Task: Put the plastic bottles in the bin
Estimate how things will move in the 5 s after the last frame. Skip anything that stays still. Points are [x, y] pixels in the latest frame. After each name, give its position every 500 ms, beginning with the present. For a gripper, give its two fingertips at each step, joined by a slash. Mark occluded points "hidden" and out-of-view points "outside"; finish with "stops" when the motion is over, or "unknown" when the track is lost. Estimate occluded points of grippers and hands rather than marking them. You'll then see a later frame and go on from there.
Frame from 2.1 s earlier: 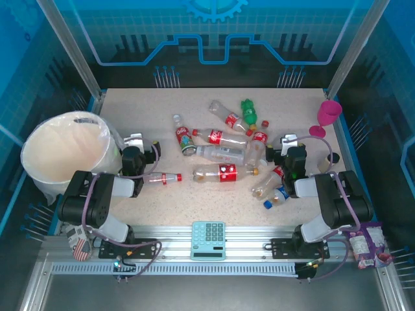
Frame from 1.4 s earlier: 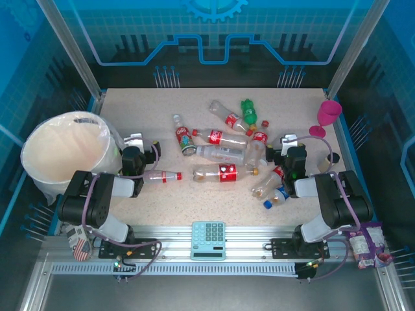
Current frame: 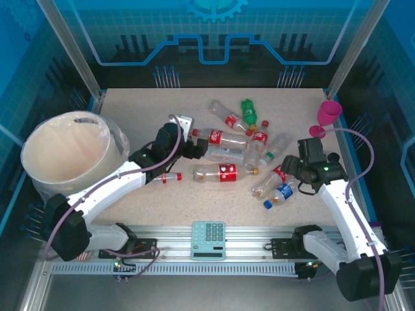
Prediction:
blue-label Pepsi bottle: [283, 192] [283, 193] [284, 192] [279, 180] [255, 157] [246, 148] [235, 133] [212, 111] [93, 99] [67, 135] [77, 150]
robot's left gripper: [181, 134]/[204, 140] [203, 145]/[224, 155] [210, 145]/[231, 155] [228, 151]/[245, 162] [239, 158]/[250, 163] [243, 159]/[251, 161] [241, 153]/[248, 154] [214, 120]/[225, 121] [96, 120]/[113, 114] [69, 153]/[85, 146] [84, 162]/[99, 156]
robot's right gripper: [288, 165]/[307, 173] [285, 185]/[299, 195] [280, 185]/[292, 193] [279, 164]/[288, 171] [249, 143]/[255, 147] [240, 139]/[246, 142] [238, 135]/[247, 140] [252, 124]/[266, 130] [248, 129]/[263, 135] [241, 133]/[257, 137] [242, 133]/[258, 137]

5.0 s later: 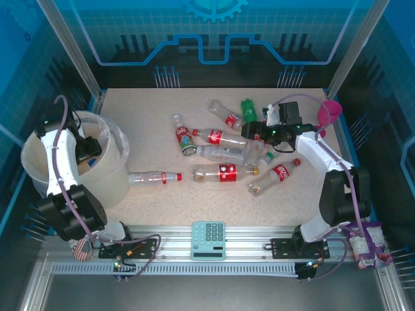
red-cap Coca-Cola bottle: [273, 178] [273, 178] [273, 178] [273, 178] [273, 178] [274, 176] [272, 168] [260, 158] [255, 155] [237, 132] [178, 100]
robot's left gripper: [84, 162]/[98, 156] [88, 168]/[105, 161] [77, 163]/[103, 154] [52, 122]/[85, 112] [167, 121]/[193, 130] [212, 151]/[233, 160] [232, 157]/[251, 164] [246, 166]/[261, 170] [249, 165]/[257, 168] [247, 157]/[254, 161] [178, 101]/[188, 104]
robot's right gripper: [242, 133]/[258, 137] [243, 134]/[259, 138] [252, 134]/[270, 141] [285, 145]/[303, 155] [279, 165]/[295, 177] [274, 167]/[287, 178] [275, 156]/[286, 164] [254, 142]/[264, 148] [252, 141]/[263, 148] [266, 132]/[283, 141] [266, 133]/[281, 143]

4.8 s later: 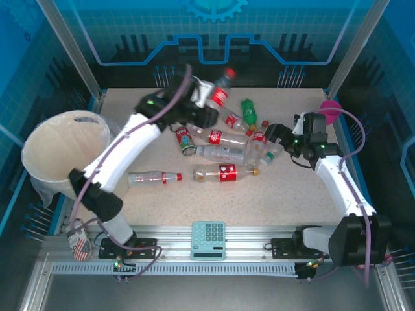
red-cap Coca-Cola bottle: [213, 105] [109, 91] [66, 123] [73, 137] [79, 138] [85, 139] [91, 141] stops
clear bottle with green label: [276, 148] [276, 148] [276, 148] [276, 148] [276, 148] [276, 148] [276, 148] [276, 148] [277, 147] [280, 148] [284, 144]
robot's left gripper: [207, 116]/[216, 119] [104, 108]/[117, 106] [64, 133]/[75, 129] [74, 147]/[85, 144] [81, 153]/[96, 147] [81, 166]/[106, 158] [59, 149]/[90, 138] [56, 147]/[89, 136] [104, 123]/[129, 121] [187, 128]/[209, 134] [222, 144]/[242, 150]
robot's right gripper: [267, 133]/[283, 143] [258, 132]/[273, 142] [255, 128]/[269, 138] [253, 128]/[268, 137] [253, 128]/[268, 136] [253, 128]/[268, 137] [262, 132]/[279, 141] [278, 137]/[295, 147] [276, 140]/[293, 150] [275, 141]/[289, 150] [284, 136]/[296, 143]

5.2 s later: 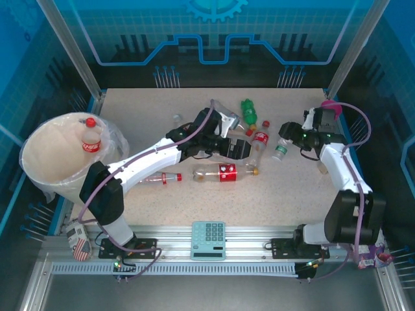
clear bottle with green label: [285, 141] [265, 143] [261, 141] [259, 141] [244, 117] [126, 94] [83, 123] hidden hidden hidden hidden
robot's left gripper: [232, 146]/[249, 151] [249, 156]/[265, 160] [256, 158]/[264, 159] [254, 157]/[261, 158] [237, 134]/[245, 136] [129, 115]/[141, 114] [65, 160]/[78, 155] [73, 158]/[85, 153] [90, 173]/[100, 169] [80, 172]/[106, 161] [60, 155]/[90, 143]
robot's right gripper: [282, 132]/[293, 138] [262, 137]/[270, 144] [256, 136]/[265, 142] [259, 134]/[273, 144] [276, 131]/[292, 141] [260, 130]/[276, 139] [248, 124]/[264, 132] [248, 125]/[264, 132] [248, 125]/[264, 132] [248, 125]/[264, 132] [253, 124]/[270, 131]

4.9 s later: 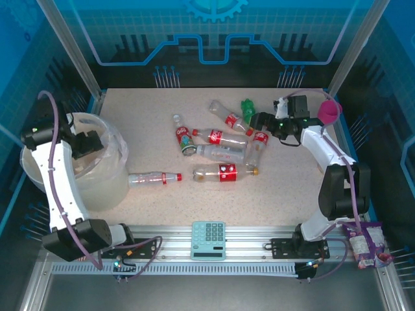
red-cap Coca-Cola bottle: [258, 145] [258, 145] [258, 145] [262, 147] [266, 144] [259, 144] [256, 145] [257, 144] [246, 115] [136, 84] [60, 126]
robot's left gripper: [66, 160]/[95, 148] [48, 149]/[80, 136] [76, 124]/[105, 113] [173, 131]/[197, 133] [211, 147]/[230, 146] [243, 159]/[260, 158] [254, 159]/[263, 158] [254, 159]/[262, 158] [240, 129]/[249, 130] [134, 107]/[146, 106] [67, 148]/[79, 142]
robot's right gripper: [251, 124]/[268, 130] [263, 129]/[280, 137] [256, 138]/[271, 146] [258, 140]/[271, 146] [268, 139]/[278, 145] [256, 138]/[261, 143] [254, 136]/[260, 141] [263, 130]/[274, 140] [276, 134]/[286, 145] [264, 132]/[277, 142] [255, 123]/[267, 133]

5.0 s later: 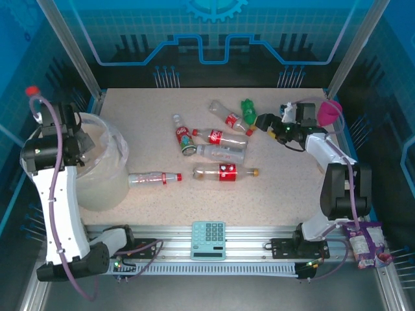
red-cap Coca-Cola bottle: [60, 126] [64, 140] [77, 156] [84, 171] stops
green plastic bottle: [249, 114] [249, 114] [249, 114] [249, 114] [249, 114] [249, 114] [249, 114] [249, 114] [247, 124] [244, 133] [242, 138]
robot's left gripper: [67, 148]/[79, 142] [73, 161]/[84, 155] [71, 166]/[98, 153] [66, 150]/[93, 138] [73, 121]/[105, 114] [161, 118]/[187, 124] [193, 154]/[215, 155] [195, 152]/[217, 152] [201, 150]/[222, 148] [223, 142]/[239, 137] [229, 141]/[244, 134]
robot's right gripper: [255, 124]/[267, 133] [253, 125]/[266, 134] [253, 125]/[266, 134] [254, 126]/[266, 135] [252, 135]/[270, 138] [255, 127]/[272, 127] [246, 116]/[264, 117] [244, 116]/[258, 117] [250, 123]/[261, 123] [251, 135]/[260, 135] [238, 144]/[244, 143]

